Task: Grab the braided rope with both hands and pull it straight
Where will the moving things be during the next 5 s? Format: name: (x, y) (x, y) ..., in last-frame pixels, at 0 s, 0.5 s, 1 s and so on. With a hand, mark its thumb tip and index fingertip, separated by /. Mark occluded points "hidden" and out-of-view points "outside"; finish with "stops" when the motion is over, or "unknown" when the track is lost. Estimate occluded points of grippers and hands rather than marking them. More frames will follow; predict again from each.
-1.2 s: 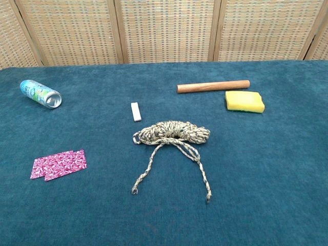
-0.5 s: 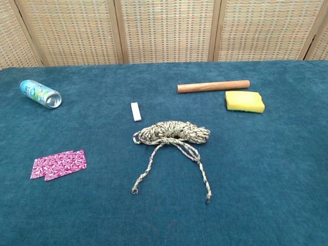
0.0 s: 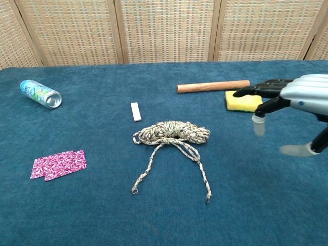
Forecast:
left robot hand: outside outside outside outside outside outside outside (68, 152)/(95, 124) (108, 169)/(129, 151) (128, 178)/(145, 167) (133, 183)/(148, 174)
right robot hand: (281, 150)/(260, 135) (239, 181)/(224, 172) (218, 197)/(204, 189) (214, 200)/(204, 193) (211, 195)/(206, 191) (226, 176)/(225, 174) (251, 155)/(249, 153) stops

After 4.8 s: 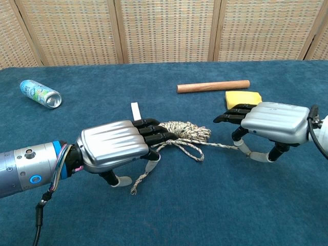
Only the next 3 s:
left robot hand: (131, 181)/(147, 171) (135, 186)/(149, 179) (136, 186)/(145, 181) (138, 186)/(142, 183) (137, 181)/(140, 179) (97, 144)/(100, 141) (55, 123)/(58, 119)
right robot hand: (251, 155)/(249, 153) (251, 156)/(250, 154) (251, 156)/(250, 154) (252, 156)/(250, 154) (252, 155)/(251, 153) (264, 136)/(262, 133) (290, 123)/(288, 121)

